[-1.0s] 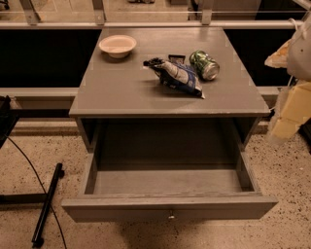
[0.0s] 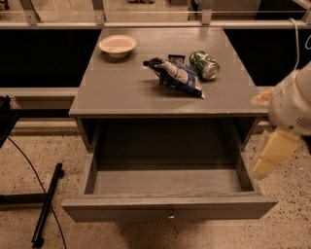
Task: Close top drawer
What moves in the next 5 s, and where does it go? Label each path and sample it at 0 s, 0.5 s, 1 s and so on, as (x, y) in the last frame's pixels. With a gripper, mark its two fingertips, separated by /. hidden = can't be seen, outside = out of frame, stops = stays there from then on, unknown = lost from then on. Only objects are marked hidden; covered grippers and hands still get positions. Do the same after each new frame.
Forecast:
gray top drawer: (169, 170) (169, 170) (169, 170) (169, 170) (169, 170) (169, 170) (169, 170) (169, 170) (169, 169) (169, 162) (168, 148)
robot gripper with tan fingers: (251, 101)/(254, 175) (245, 138)/(248, 212) (244, 140)/(247, 213) (237, 153)/(236, 214) (231, 172)/(229, 206) (224, 190)/(224, 200) (219, 202)/(219, 209) (213, 210)/(213, 216) (205, 211)/(205, 216) (202, 200)/(202, 205) (202, 190)/(202, 196)

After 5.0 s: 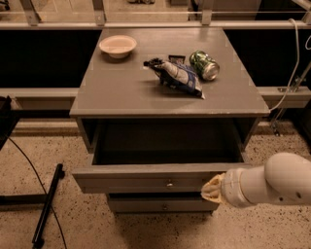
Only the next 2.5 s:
gray top drawer: (168, 148) (168, 146) (168, 143) (167, 137) (167, 131) (166, 129)
robot gripper with tan fingers: (202, 190)/(202, 196) (199, 177)/(199, 182) (196, 172)/(195, 177) (192, 169)/(192, 173) (190, 164)/(190, 168) (190, 160)/(190, 164)

